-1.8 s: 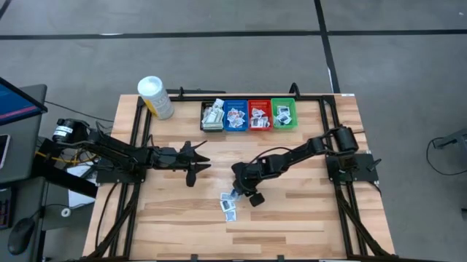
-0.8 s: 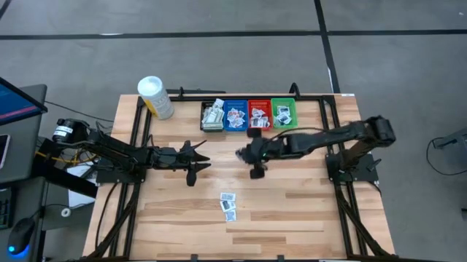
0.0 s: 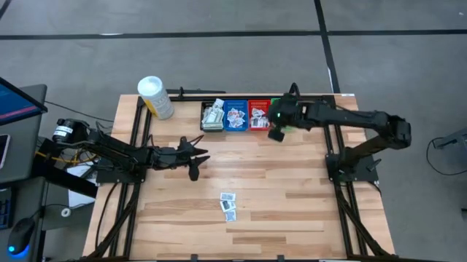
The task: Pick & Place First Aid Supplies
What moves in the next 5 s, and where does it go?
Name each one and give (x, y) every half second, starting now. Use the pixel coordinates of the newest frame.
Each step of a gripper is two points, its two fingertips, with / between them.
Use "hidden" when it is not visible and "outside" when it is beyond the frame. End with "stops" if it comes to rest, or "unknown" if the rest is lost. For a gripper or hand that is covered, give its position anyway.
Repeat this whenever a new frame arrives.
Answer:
robot's left gripper: (208, 153)/(210, 158) (207, 143)/(209, 147) (206, 140)/(209, 145) (209, 148)/(211, 153) (210, 163)/(211, 168) (207, 181)/(206, 186) (205, 187)/(204, 192) stops
robot's right gripper: (271, 116)/(271, 116) (286, 107)/(286, 107) (282, 109)/(284, 106) (260, 126)/(262, 120) (246, 180)/(245, 174) (229, 201)/(227, 195) (231, 202)/(229, 197) (233, 202)/(233, 197) (233, 199)/(233, 199) (242, 183)/(242, 183) (236, 186)/(235, 181)

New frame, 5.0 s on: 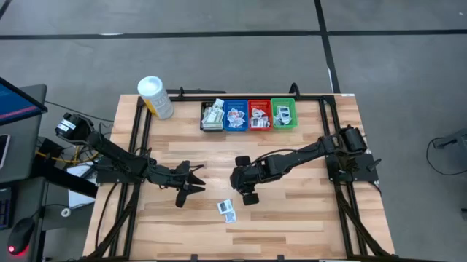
small white square packet: hidden hidden hidden hidden hidden (209, 186) (208, 183) (227, 105) stops
robot's left gripper: (205, 185)/(205, 190) (205, 185)/(205, 190) (205, 185)/(205, 190) (205, 185)/(205, 190) (205, 185)/(205, 190) (205, 185)/(205, 190) (206, 182)/(206, 187) (207, 169)/(208, 174) (206, 162)/(208, 167) (206, 163)/(208, 168) (206, 171)/(207, 176)
robot's right gripper: (236, 186)/(235, 181) (241, 192)/(240, 182) (240, 191)/(240, 185) (239, 188)/(240, 188) (223, 187)/(223, 187) (204, 191)/(204, 191) (205, 174)/(205, 174) (222, 111)/(222, 111) (229, 107)/(231, 102) (233, 126)/(236, 119) (223, 177)/(221, 169)

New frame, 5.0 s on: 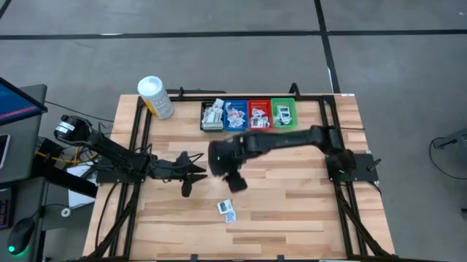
white packet with dark label: (225, 207) (225, 207) hidden hidden hidden hidden hidden (258, 112) (263, 100) (260, 112) (261, 113)
robot's left gripper: (206, 171)/(207, 176) (205, 179)/(205, 184) (202, 186)/(202, 191) (202, 186)/(202, 191) (202, 186)/(202, 191) (202, 185)/(202, 191) (202, 184)/(202, 189) (202, 165)/(204, 170) (200, 143)/(203, 147) (201, 139)/(204, 143) (207, 154)/(208, 158)
robot's right gripper: (223, 177)/(221, 169) (219, 199)/(216, 192) (229, 213)/(224, 207) (228, 212)/(223, 205) (227, 205)/(226, 203) (228, 197)/(228, 196) (234, 152)/(234, 152) (260, 110)/(260, 110) (264, 99)/(264, 99) (261, 103)/(262, 100) (246, 138)/(246, 131)

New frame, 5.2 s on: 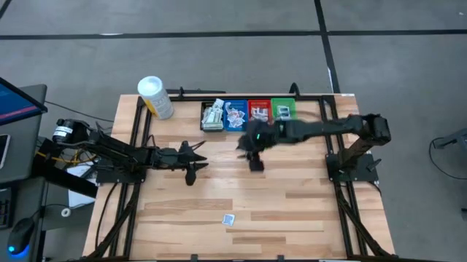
small light blue wipe packet: (228, 220) (228, 220) (228, 220) (228, 219) (226, 215) (229, 214) (231, 214) (231, 214) (231, 212) (229, 205) (240, 198)
robot's left gripper: (207, 159)/(208, 164) (206, 174)/(206, 179) (204, 178)/(204, 183) stops
robot's right gripper: (238, 155)/(237, 148) (230, 198)/(227, 191) (233, 220)/(229, 212) (235, 222)/(232, 215) (232, 214)/(232, 214) (235, 195)/(235, 195) (229, 210)/(228, 204) (231, 216)/(229, 206) (232, 211)/(231, 208) (228, 199)/(228, 199) (232, 180)/(232, 180)

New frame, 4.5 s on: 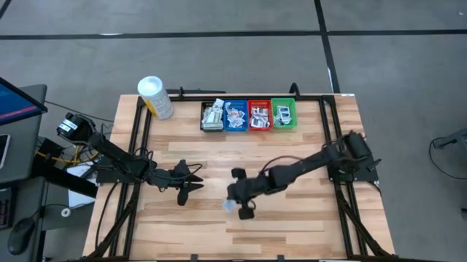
small light blue wipe packet: (229, 205) (240, 198) (251, 191) (266, 177) (271, 137) (280, 111) (279, 98) (274, 107) (282, 111) stops
robot's left gripper: (203, 181)/(203, 186) (203, 180)/(203, 185) (203, 180)/(204, 185) (207, 169)/(208, 174) (209, 153)/(211, 158) (205, 128)/(208, 133) (198, 114)/(202, 117) (200, 114)/(204, 118) (203, 117)/(206, 121) (200, 126)/(202, 130) (186, 154)/(185, 157)
robot's right gripper: (228, 199)/(228, 199) (232, 180)/(232, 180) (254, 177)/(254, 177) (269, 163)/(269, 163) (270, 125)/(270, 125) (284, 101)/(284, 101) (283, 87)/(283, 87) (273, 99)/(273, 99) (281, 103)/(282, 103) (276, 99)/(278, 95) (281, 113)/(282, 110)

